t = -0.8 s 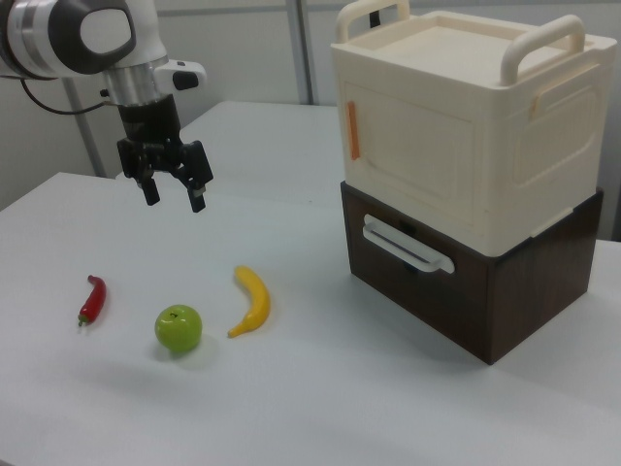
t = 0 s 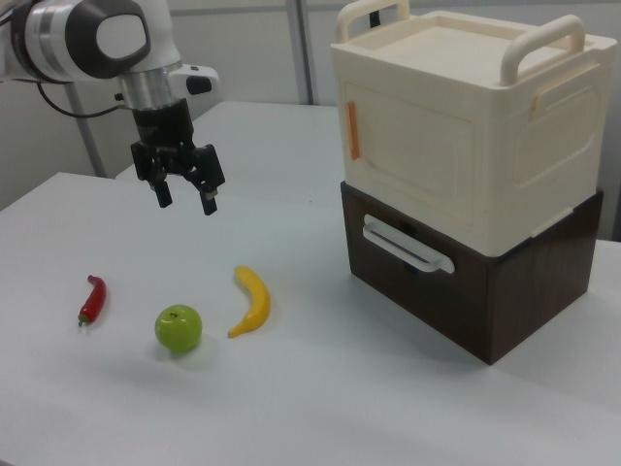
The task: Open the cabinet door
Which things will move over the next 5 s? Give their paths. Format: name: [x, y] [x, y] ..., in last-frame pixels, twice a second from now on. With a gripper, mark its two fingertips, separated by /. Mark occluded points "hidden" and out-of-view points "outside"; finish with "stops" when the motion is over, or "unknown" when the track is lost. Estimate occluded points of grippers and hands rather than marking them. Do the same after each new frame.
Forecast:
cream cabinet door with orange handle: [408, 149] [408, 149] [408, 149] [408, 149] [408, 149] [408, 149] [408, 149] [408, 149] [405, 151] [400, 154] [396, 157]
gripper: [210, 213]/[169, 206] [259, 175]/[228, 162] [314, 149]/[289, 131] [356, 134]/[327, 114] [365, 135]/[339, 120] [363, 131]/[343, 123] [360, 130]/[348, 125] [356, 129]/[350, 127] [351, 132]/[346, 130] [342, 141]/[331, 137] [336, 135]/[305, 122]

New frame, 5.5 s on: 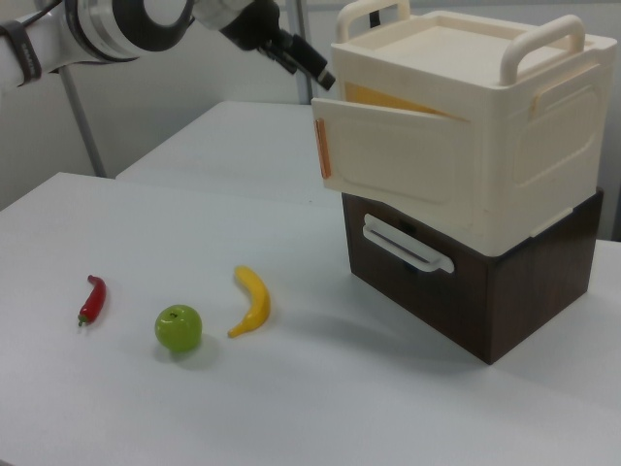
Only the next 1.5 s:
cream cabinet door with orange handle: [392, 159] [391, 161] [382, 172] [381, 193]
gripper: [331, 81]/[298, 66] [347, 91]/[314, 76] [342, 115]/[307, 105] [324, 141]/[284, 134]

